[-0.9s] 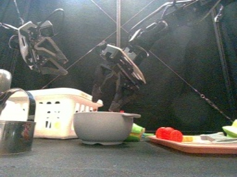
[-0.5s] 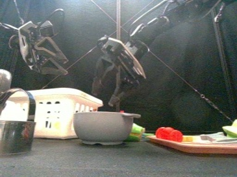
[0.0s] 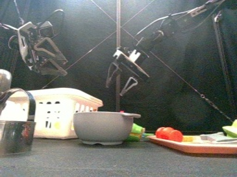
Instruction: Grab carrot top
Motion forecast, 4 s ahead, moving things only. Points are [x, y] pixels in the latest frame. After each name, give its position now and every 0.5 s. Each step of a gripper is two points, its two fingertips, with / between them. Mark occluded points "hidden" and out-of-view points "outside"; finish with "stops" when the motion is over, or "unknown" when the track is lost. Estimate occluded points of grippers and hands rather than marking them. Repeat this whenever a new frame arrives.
right gripper: [107, 87]/[121, 95] [117, 110]/[130, 115] [120, 118]/[135, 121] [123, 126]/[140, 127] [124, 130]/[141, 131] [124, 133]/[141, 133] [124, 134]/[140, 135] [127, 135]/[138, 135] [129, 135]/[136, 135]

